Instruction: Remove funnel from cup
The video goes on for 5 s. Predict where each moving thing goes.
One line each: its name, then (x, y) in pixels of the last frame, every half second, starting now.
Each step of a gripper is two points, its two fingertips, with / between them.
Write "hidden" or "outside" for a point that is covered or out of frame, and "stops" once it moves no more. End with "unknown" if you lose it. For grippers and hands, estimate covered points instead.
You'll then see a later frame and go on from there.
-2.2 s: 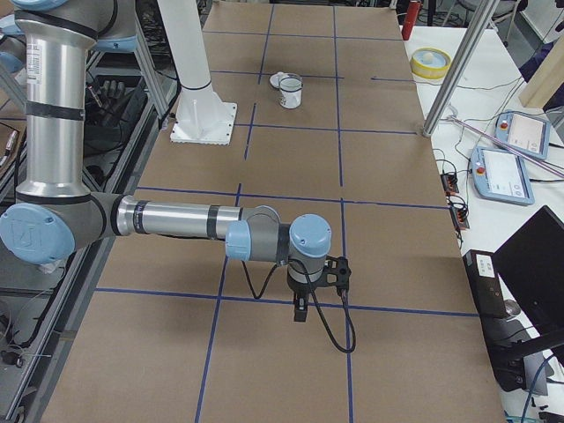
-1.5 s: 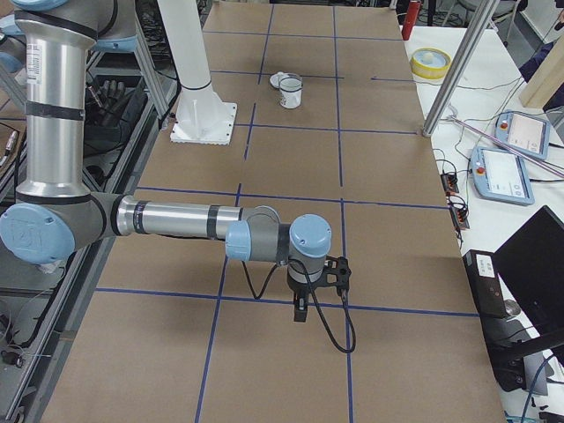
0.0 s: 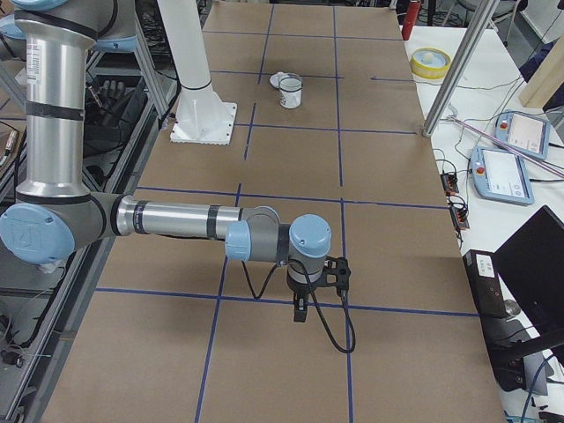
clear glass funnel: (291, 85) (291, 85) (291, 85) (291, 85) (291, 85) (291, 85) (291, 85) (291, 85) (291, 77) (303, 73) (327, 73)
robot's left gripper: (324, 13)/(328, 19) (314, 42)/(323, 48) (298, 58)/(309, 66) (288, 73)/(300, 82) (287, 82)/(298, 92) (289, 86)/(297, 94) (292, 89)/(298, 94) (294, 91)/(296, 93) (296, 87)/(297, 87) (313, 71)/(314, 72) (355, 72)/(355, 72)

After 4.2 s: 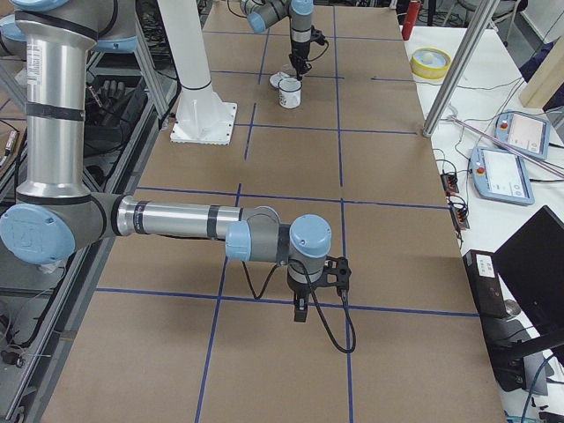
clear glass funnel: (291, 72) (315, 73) (340, 73) (362, 74) (358, 81) (355, 85) (353, 88) stops
robot's left gripper: (302, 78)/(302, 79) (335, 69)/(336, 69) (368, 73)/(368, 73) (366, 69)/(367, 69) (362, 78)/(362, 77) (357, 83)/(357, 83) (356, 85)/(356, 85) (355, 85)/(358, 84) (350, 84)/(361, 77) (333, 77)/(345, 74) (309, 63)/(322, 66)

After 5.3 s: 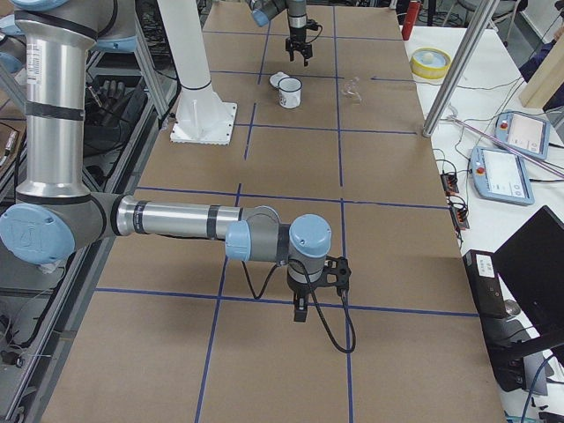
white lid with knob: (280, 80) (280, 80) (280, 80) (280, 80) (281, 78) (283, 75) (284, 67) (285, 63) (287, 69) (288, 75) (289, 80)
robot's left gripper: (290, 65)/(302, 70) (269, 73)/(282, 80) (271, 72)/(284, 78) (275, 75)/(286, 80) (277, 78)/(284, 81) (279, 72)/(284, 74) (279, 59)/(285, 61) (282, 64)/(288, 66) (284, 73)/(289, 75) (285, 76)/(291, 79) (286, 77)/(291, 80)

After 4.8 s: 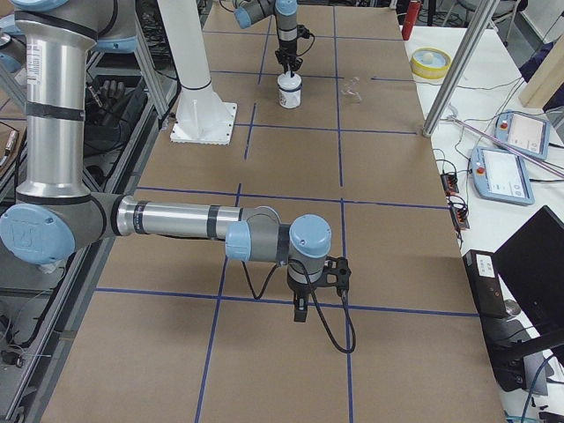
robot's left gripper: (286, 77)/(291, 80) (286, 78)/(292, 81) (287, 79)/(292, 82) (287, 80)/(292, 82) (283, 76)/(296, 83) (297, 59)/(309, 67) (321, 22)/(329, 31) outside outside outside outside

